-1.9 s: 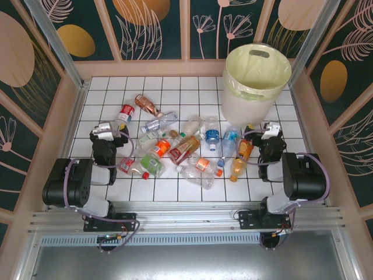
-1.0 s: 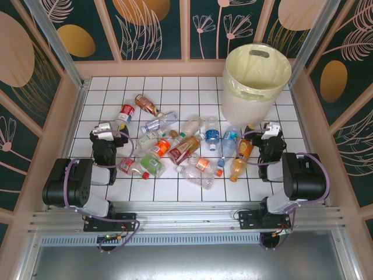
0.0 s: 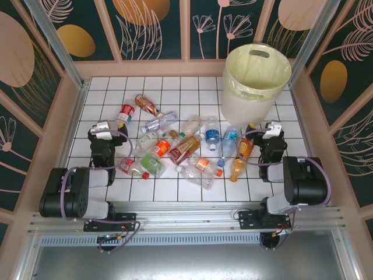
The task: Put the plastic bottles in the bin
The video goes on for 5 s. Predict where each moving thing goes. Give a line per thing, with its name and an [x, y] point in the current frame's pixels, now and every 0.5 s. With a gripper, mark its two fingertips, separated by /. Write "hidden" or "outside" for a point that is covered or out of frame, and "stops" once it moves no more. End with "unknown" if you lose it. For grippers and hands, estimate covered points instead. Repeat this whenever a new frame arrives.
clear bottle with blue label and white cap: [212, 133] [212, 133] [212, 133] [212, 133] [212, 133] [212, 133] [212, 133] [212, 133] [212, 133] [212, 133] [210, 123]
robot's left gripper: [99, 126]/[120, 123] [104, 114]/[123, 110] [144, 117]/[157, 117] [160, 125]/[167, 129] [160, 123]/[166, 129] [160, 123]/[166, 129] [160, 124]/[166, 129] [159, 123]/[166, 128] [152, 120]/[161, 124] [151, 123]/[160, 132] [150, 123]/[160, 133]
robot's right gripper: [253, 124]/[273, 127] [254, 121]/[275, 126] [253, 130]/[271, 141] [244, 144]/[259, 153] [240, 149]/[253, 157] [239, 149]/[250, 156] [241, 146]/[253, 154] [237, 134]/[251, 141] [214, 129]/[228, 131] [207, 129]/[220, 129] [206, 128]/[218, 128]

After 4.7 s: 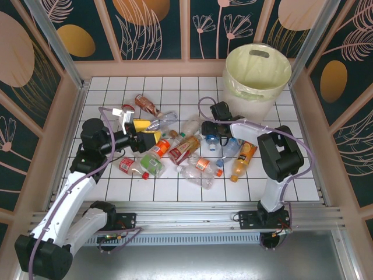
clear bottle with blue label and white cap: [212, 133] [209, 117] [207, 102] [215, 87] [231, 72] [248, 57] [249, 66] [250, 76] [249, 80] hidden hidden
robot's left gripper: [150, 123]/[160, 132] [150, 122]/[159, 132] [148, 107]/[158, 118] [168, 91]/[177, 103] [186, 101]/[194, 115] [186, 105]/[194, 119] [186, 106]/[194, 120] [186, 106]/[194, 121] [186, 106]/[193, 121] [186, 107]/[194, 121] [180, 103]/[190, 119]
robot's right gripper: [206, 130]/[219, 130] [206, 127]/[218, 127] [201, 103]/[213, 102] [204, 73]/[217, 71] [239, 49]/[254, 49] [242, 52]/[255, 53] [246, 61]/[258, 64] [244, 70]/[255, 74] [241, 76]/[252, 81] [240, 76]/[254, 82] [248, 58]/[264, 64]

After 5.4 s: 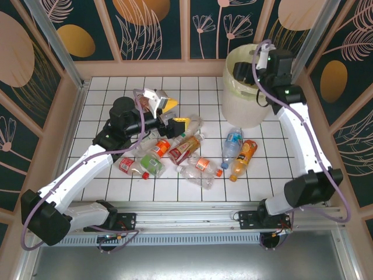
clear unlabelled bottle: [196, 177] [196, 177] [196, 177] [194, 178] [192, 179] [189, 180] [187, 171] [198, 136] [218, 97] [245, 61] [257, 60]
robot's left gripper: [178, 103]/[189, 119] [175, 109]/[186, 128] [168, 119]/[177, 141] [168, 118]/[177, 141] [167, 118]/[176, 141] [168, 119]/[176, 142] [167, 116]/[177, 138] [175, 99]/[185, 118] [183, 100]/[191, 117] [188, 108]/[194, 123] [188, 112]/[195, 126]
robot's right gripper: [238, 67]/[255, 68] [216, 120]/[230, 117] [197, 162]/[207, 157] [192, 178]/[201, 171] [188, 184]/[198, 174] [184, 188]/[194, 178] [181, 179]/[190, 171] [190, 142]/[201, 136] [205, 96]/[217, 92] [239, 56]/[253, 57] [254, 57]/[266, 60]

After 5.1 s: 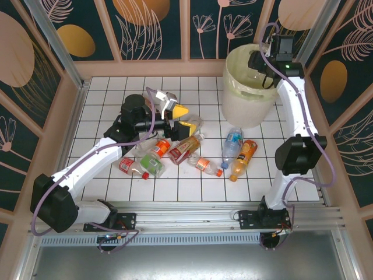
clear unlabelled bottle: [258, 61] [256, 72] hidden hidden hidden hidden hidden hidden hidden hidden hidden
robot's left gripper: [188, 112]/[195, 126] [189, 112]/[195, 127] [189, 112]/[196, 128] [190, 113]/[196, 128] [190, 113]/[196, 128] [185, 110]/[193, 128] [169, 117]/[178, 139] [170, 138]/[177, 156] [167, 135]/[176, 153] stops
robot's right gripper: [254, 60]/[266, 64] [249, 71]/[261, 75] [245, 77]/[256, 82] [244, 75]/[257, 81] [246, 66]/[261, 72] [239, 67]/[256, 69] [215, 113]/[229, 109] [203, 153]/[216, 146] [195, 168]/[209, 158] [195, 172]/[207, 162] [193, 171]/[203, 163]

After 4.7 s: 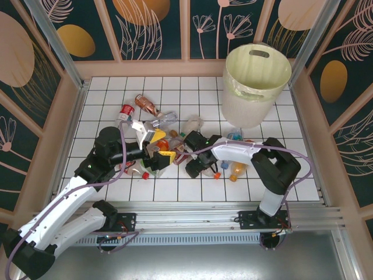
clear bottle with orange label and cap: [203, 167] [204, 158] [206, 149] [220, 121] [238, 88] [253, 64] [262, 67] [262, 74] hidden hidden hidden
cola bottle with red label and cap: [128, 166] [128, 166] [128, 166] [127, 167] [127, 168] [125, 170] [123, 173] stops
robot's left gripper: [166, 135]/[175, 153] [166, 134]/[175, 152] [174, 120]/[183, 137] [185, 110]/[191, 127] [185, 113]/[191, 129] [185, 114]/[191, 130] [185, 116]/[191, 131] [184, 116]/[191, 131] [184, 116]/[191, 131] [180, 113]/[189, 129] [150, 116]/[166, 132]
robot's right gripper: [193, 172]/[205, 162] [193, 171]/[203, 163] [197, 153]/[207, 148] [202, 124]/[210, 120] [215, 81]/[224, 79] [249, 55]/[259, 58] [261, 60]/[270, 64] [257, 69]/[268, 75] [259, 60]/[273, 67] [252, 59]/[269, 63] [210, 82]/[225, 77]

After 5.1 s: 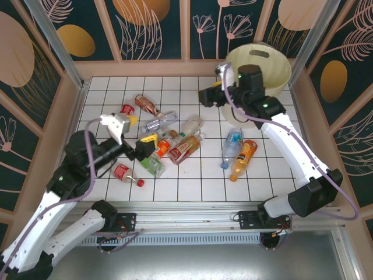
red and gold tea bottle: [185, 149] [185, 149] [185, 149] [186, 149] [189, 149] [192, 148] [200, 138] [205, 134] [207, 134] [216, 123] [231, 96]
robot's left gripper: [139, 119]/[157, 134] [135, 135]/[154, 146] [151, 139]/[169, 148] [170, 140]/[183, 148] [175, 148]/[187, 157] [176, 153]/[185, 160] [189, 145]/[199, 150] [197, 145]/[205, 149] [198, 146]/[207, 149] [200, 132]/[212, 141] [197, 116]/[209, 133]
robot's right gripper: [199, 92]/[213, 86] [185, 130]/[198, 125] [195, 144]/[209, 139] [206, 145]/[220, 142] [208, 144]/[221, 141] [208, 144]/[222, 141] [217, 132]/[230, 136] [207, 126]/[219, 132] [204, 126]/[213, 131] [211, 119]/[221, 122] [233, 76]/[247, 77]

